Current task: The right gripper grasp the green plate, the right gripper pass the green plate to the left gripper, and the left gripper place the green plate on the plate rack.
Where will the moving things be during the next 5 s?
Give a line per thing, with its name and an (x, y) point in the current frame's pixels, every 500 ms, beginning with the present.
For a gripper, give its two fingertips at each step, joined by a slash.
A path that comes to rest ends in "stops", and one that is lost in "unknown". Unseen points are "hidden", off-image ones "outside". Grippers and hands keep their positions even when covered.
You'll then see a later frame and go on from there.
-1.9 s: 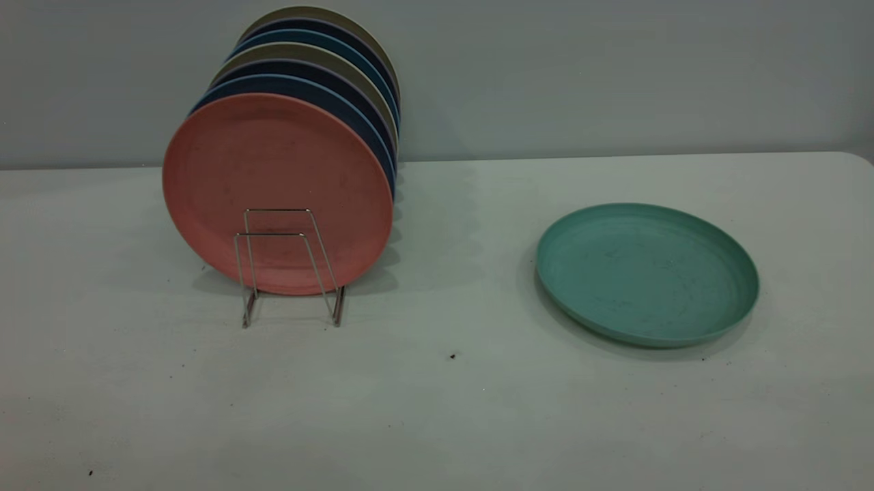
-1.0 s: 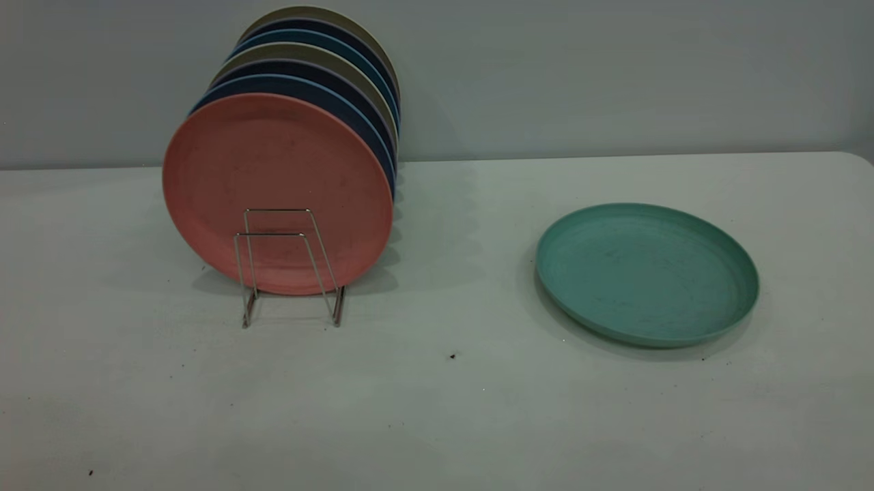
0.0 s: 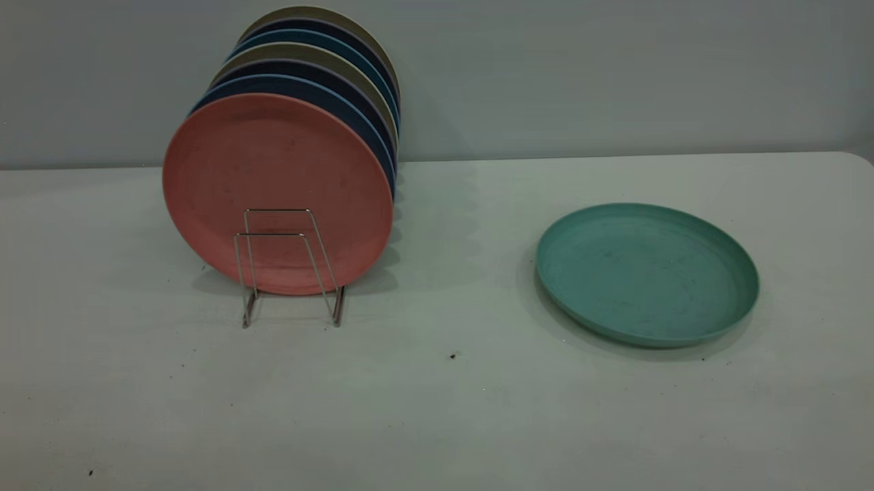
green plate: (647, 274) (647, 274) (647, 274) (647, 274) (647, 274) (646, 274) (642, 274) (635, 280) (597, 285) (448, 286) (361, 246)
robot's left gripper: outside outside outside outside/(36, 54) outside/(36, 54) outside/(35, 49) outside/(35, 50) (46, 82)/(85, 59) (197, 162)/(229, 131) (242, 251)/(272, 218) (241, 256)/(272, 224)
robot's right gripper: outside outside (791, 125)/(848, 135) (788, 223)/(829, 244) (758, 270)/(792, 293) (718, 269)/(750, 291) (721, 283)/(736, 292) (751, 251)/(752, 252) (713, 240)/(714, 240) (547, 241)/(547, 241) (490, 215)/(491, 216)

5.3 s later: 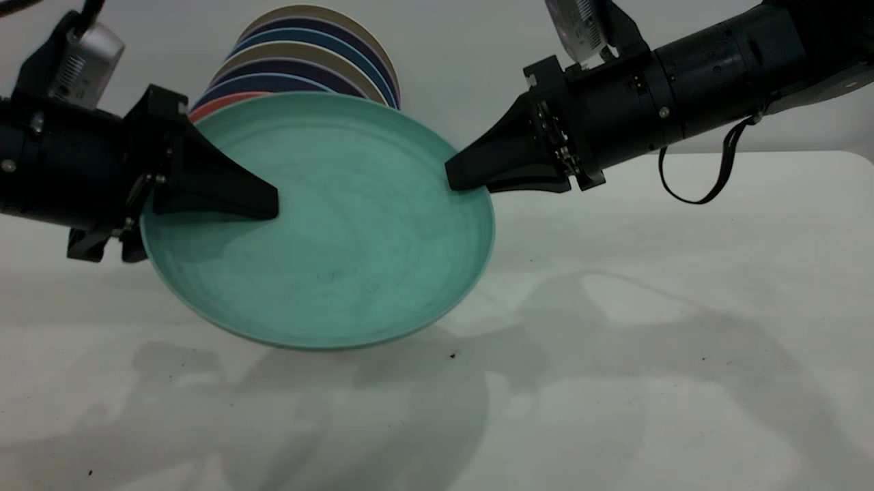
green plate: (318, 220) (294, 246) (216, 140) (188, 81) (211, 92) (234, 148) (252, 192) (266, 214) stops
robot's left gripper: (247, 236)/(274, 207) (243, 225)/(252, 219) (188, 80)/(191, 87) outside/(195, 4) (219, 27)/(217, 40) (239, 88)/(237, 100) (255, 136)/(255, 147) (258, 123)/(257, 156) (219, 72)/(209, 115) (132, 47)/(150, 58) outside
robot's right gripper: (454, 174)/(456, 176) (495, 169)/(519, 192) (631, 188)/(657, 215) (637, 196)/(659, 218) (637, 196)/(659, 218) (637, 196)/(659, 218) (637, 197)/(659, 218) (638, 197)/(660, 219) (640, 203)/(663, 223) (668, 210)/(699, 219) outside

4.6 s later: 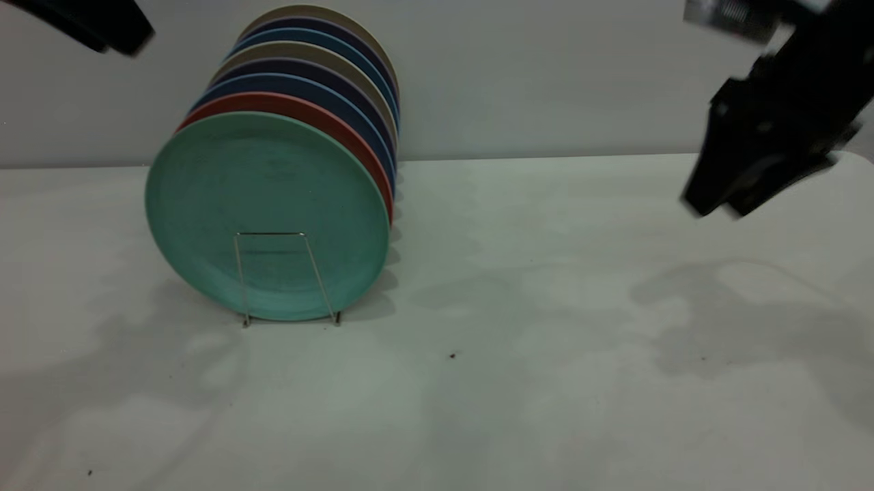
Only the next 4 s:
robot's left gripper: (118, 39)/(144, 43) outside outside outside outside outside outside outside outside
robot's right gripper: (689, 207)/(722, 211) outside outside outside outside outside outside outside outside

